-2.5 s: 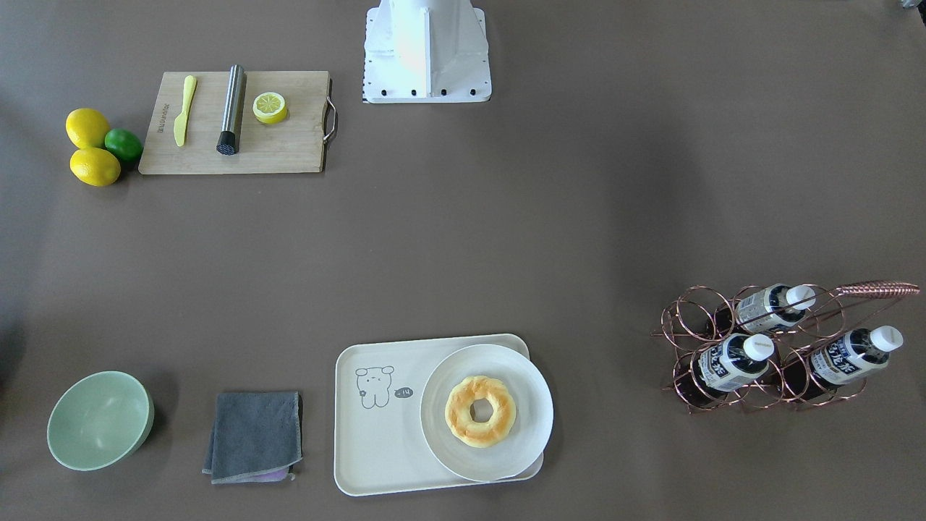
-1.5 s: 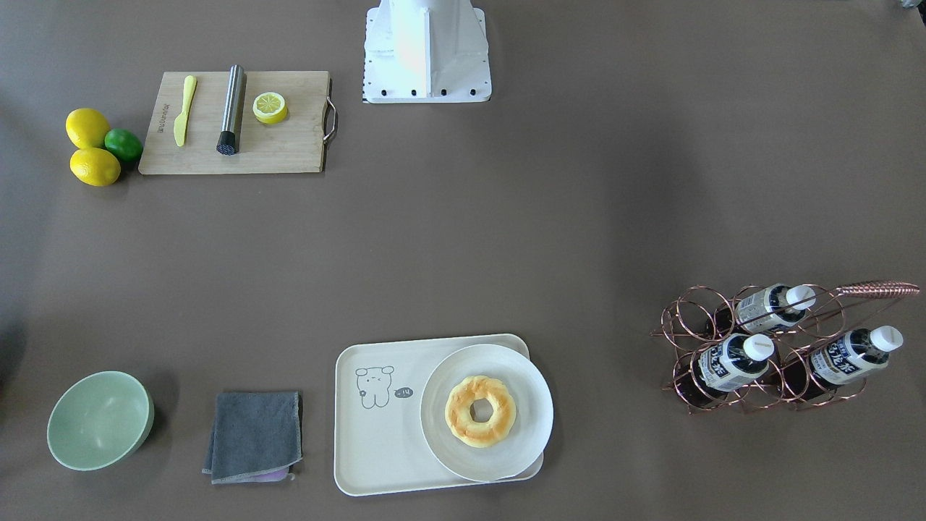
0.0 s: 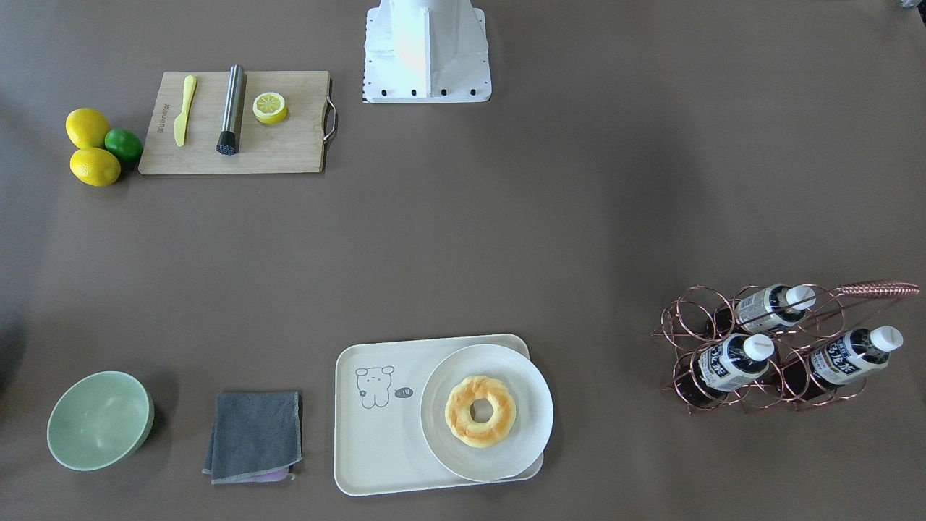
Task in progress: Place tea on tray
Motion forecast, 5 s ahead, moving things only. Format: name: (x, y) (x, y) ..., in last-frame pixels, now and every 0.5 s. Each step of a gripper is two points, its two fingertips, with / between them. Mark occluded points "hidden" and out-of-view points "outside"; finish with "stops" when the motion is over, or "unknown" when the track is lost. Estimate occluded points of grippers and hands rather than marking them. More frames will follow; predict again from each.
robot's left gripper: outside outside outside outside outside outside/(892, 209) (882, 207)/(821, 205) (833, 219)/(770, 214) (812, 249)/(749, 246) (817, 265)/(754, 260) (832, 286)/(767, 281)

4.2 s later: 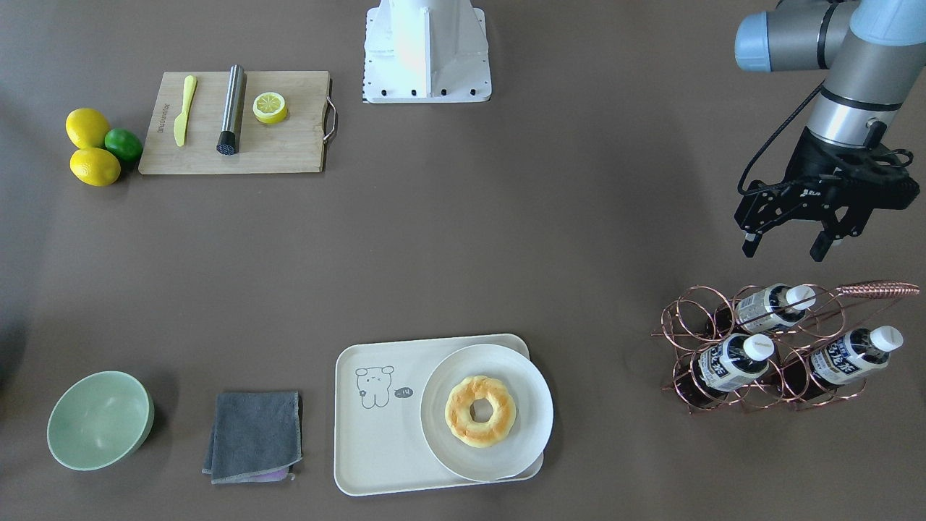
tea bottle with white cap: (760, 311) (760, 311) (760, 311) (760, 311) (760, 311) (760, 311) (760, 311) (760, 311) (768, 307) (778, 302) (788, 297)
robot's left gripper: (812, 257)/(748, 253) (828, 275)/(764, 270) (831, 290)/(770, 286) (836, 294)/(784, 291) (837, 301)/(787, 298) (831, 304)/(782, 300) (820, 301)/(772, 297) (818, 300)/(774, 295) (816, 302)/(780, 298) (814, 301)/(790, 299) (845, 286)/(820, 282)

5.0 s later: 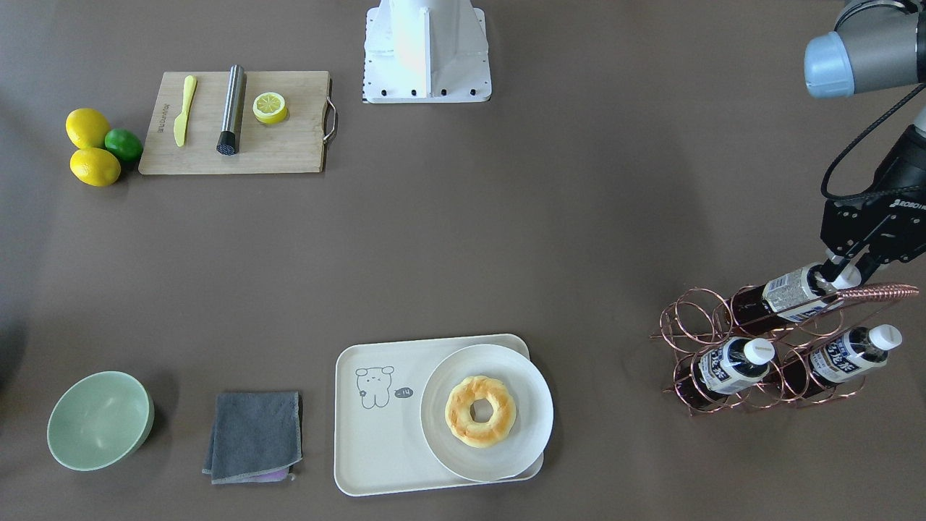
tea bottle with white cap: (789, 297) (811, 268) (766, 246) (622, 235) (532, 225) (487, 215) (442, 205) (425, 202) (428, 206) (432, 211) (433, 215)
robot's left gripper: (848, 283)/(823, 280) (896, 243)/(869, 239) (876, 216)/(848, 212) (668, 206)/(641, 204) (542, 191)/(516, 191) (467, 173)/(443, 173) (441, 164)/(419, 164) (442, 172)/(420, 171) (444, 178)/(422, 178) (445, 180)/(423, 180) (441, 187)/(419, 187)

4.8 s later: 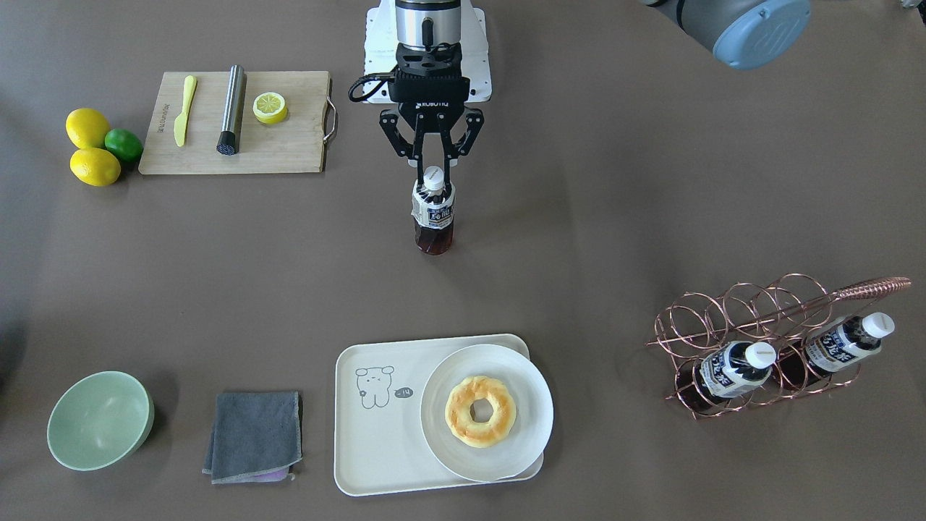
robot's left gripper: (443, 184)/(422, 185) (449, 184)/(407, 184) (451, 170)/(389, 167) (530, 205)/(461, 203) (765, 260)/(683, 262) outside/(852, 281) outside outside outside outside outside
robot's right gripper: outside outside outside outside outside outside (106, 204)/(33, 223) (260, 176)/(191, 181) (359, 141)/(291, 143) (416, 144)/(349, 147) (457, 165)/(391, 167)

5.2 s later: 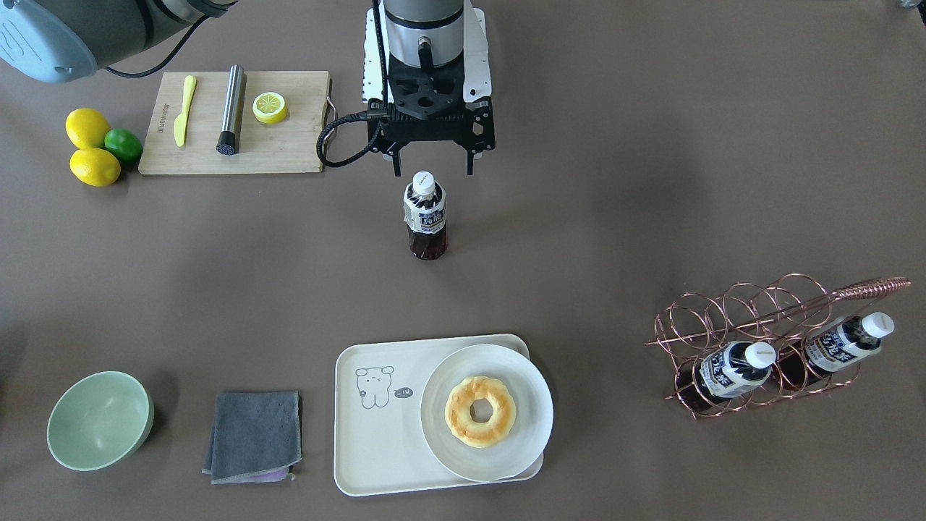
tea bottle with white cap: (425, 219) (425, 219) (425, 219) (425, 219) (425, 219) (425, 219) (425, 219) (425, 219) (418, 217) (399, 294) (379, 371)
robot's right gripper: (465, 172)/(400, 174) (465, 182)/(400, 183) (460, 189)/(399, 193) (452, 194)/(395, 197) (443, 195)/(402, 197) (437, 193)/(407, 194) (436, 190)/(408, 190) (433, 188)/(412, 188) (425, 182)/(399, 181) (376, 271)/(347, 269) (372, 393)/(343, 390)

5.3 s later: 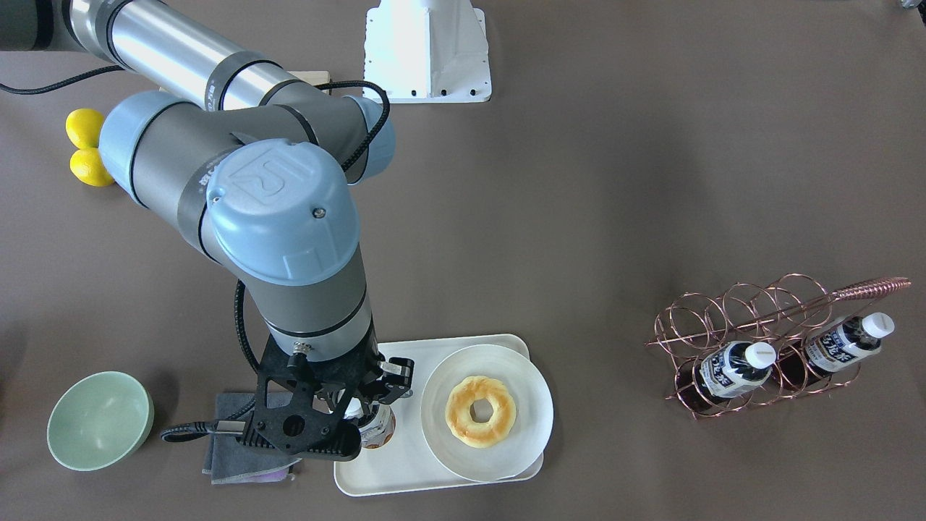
tea bottle with white cap: (368, 420) (359, 421) (364, 414) (376, 404) stops
robot's right gripper: (358, 412)/(331, 409) (356, 406)/(330, 404) (367, 397)/(341, 395) (370, 391)/(345, 389) (385, 389)/(311, 385) (362, 346)/(278, 341) (191, 285)/(98, 278) outside outside outside outside

